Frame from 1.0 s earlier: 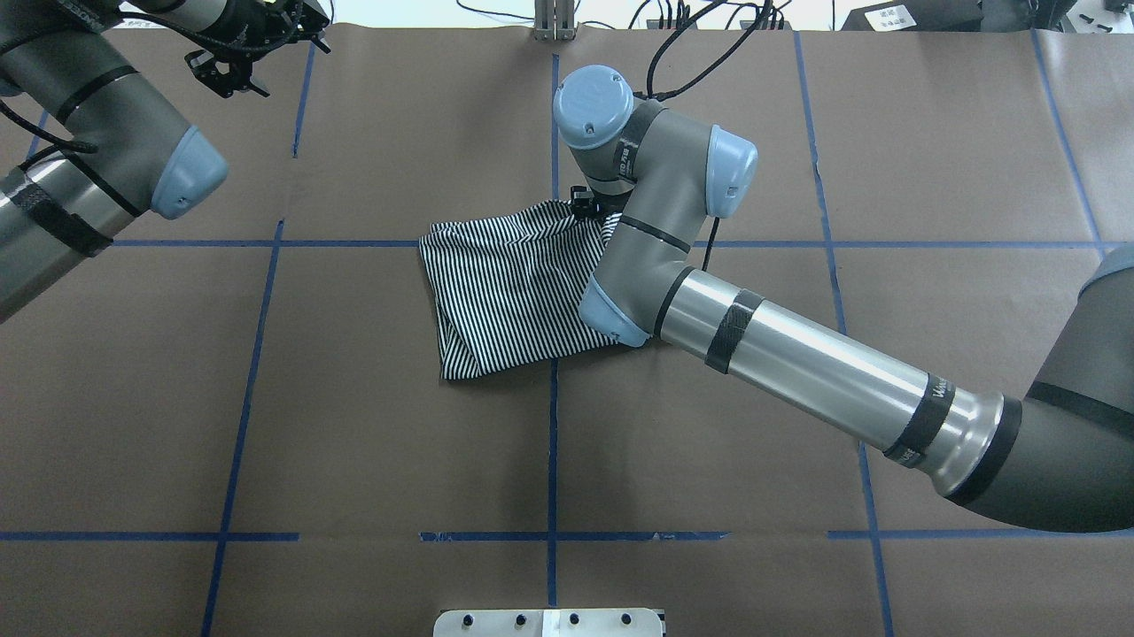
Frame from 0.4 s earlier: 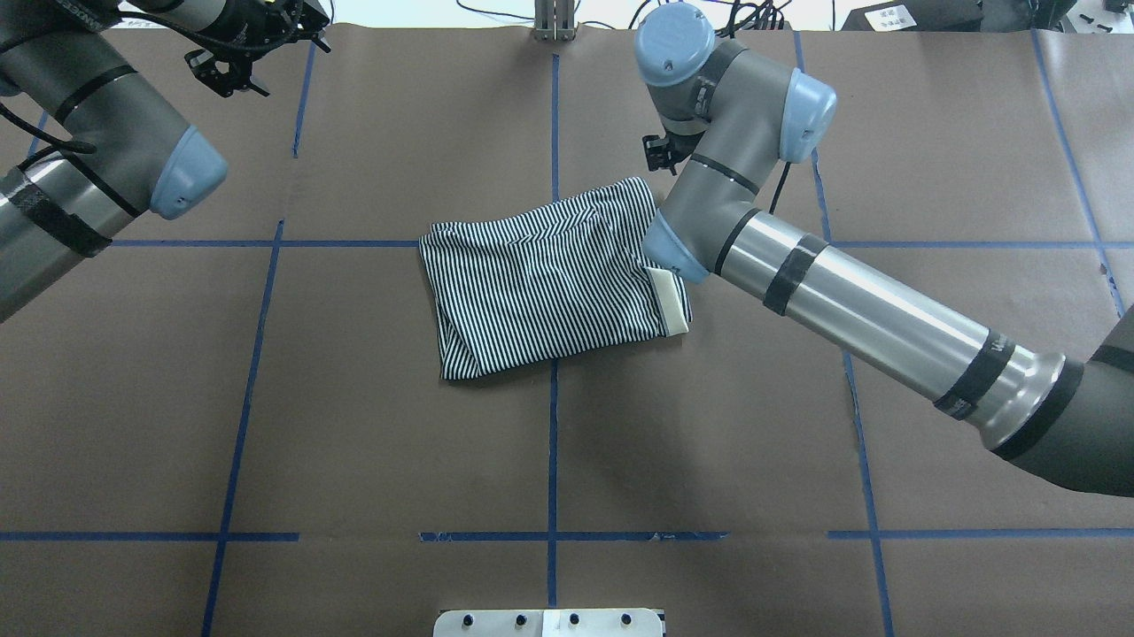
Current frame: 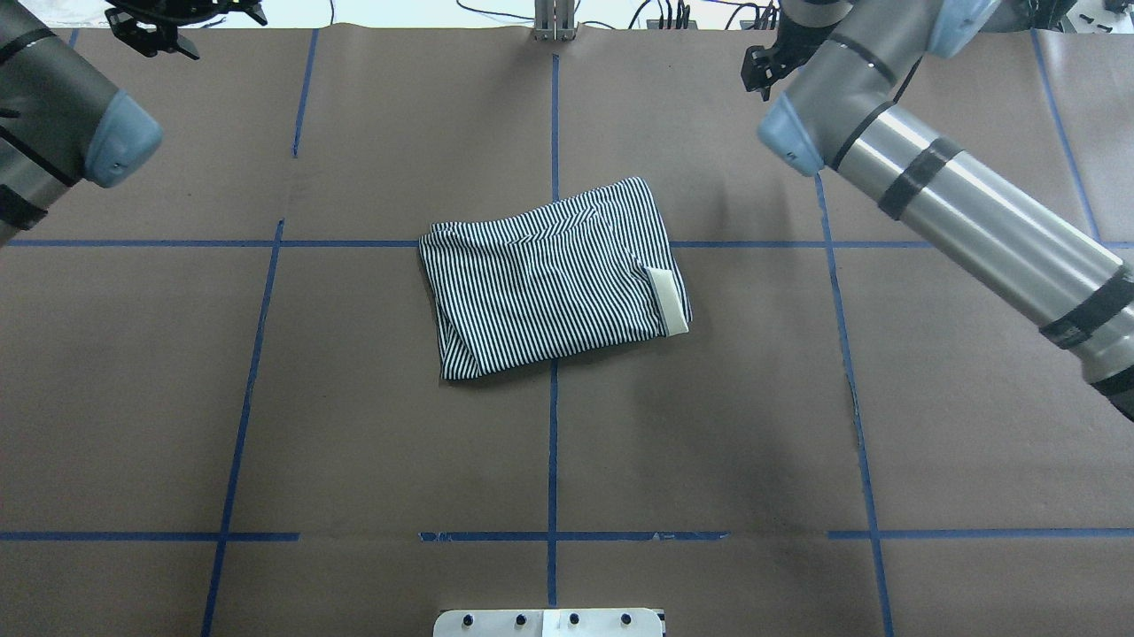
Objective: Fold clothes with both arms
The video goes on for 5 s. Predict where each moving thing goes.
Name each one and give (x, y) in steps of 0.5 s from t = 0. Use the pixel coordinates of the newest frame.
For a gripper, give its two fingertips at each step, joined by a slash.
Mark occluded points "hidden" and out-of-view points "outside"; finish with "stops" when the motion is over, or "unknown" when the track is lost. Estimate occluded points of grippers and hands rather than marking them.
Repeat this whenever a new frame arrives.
robot's left gripper: (196, 54)/(259, 23) outside/(60, 11) outside outside outside outside stops
robot's right gripper: (767, 97)/(830, 76) (992, 78)/(1058, 66) outside outside outside outside outside outside outside stops

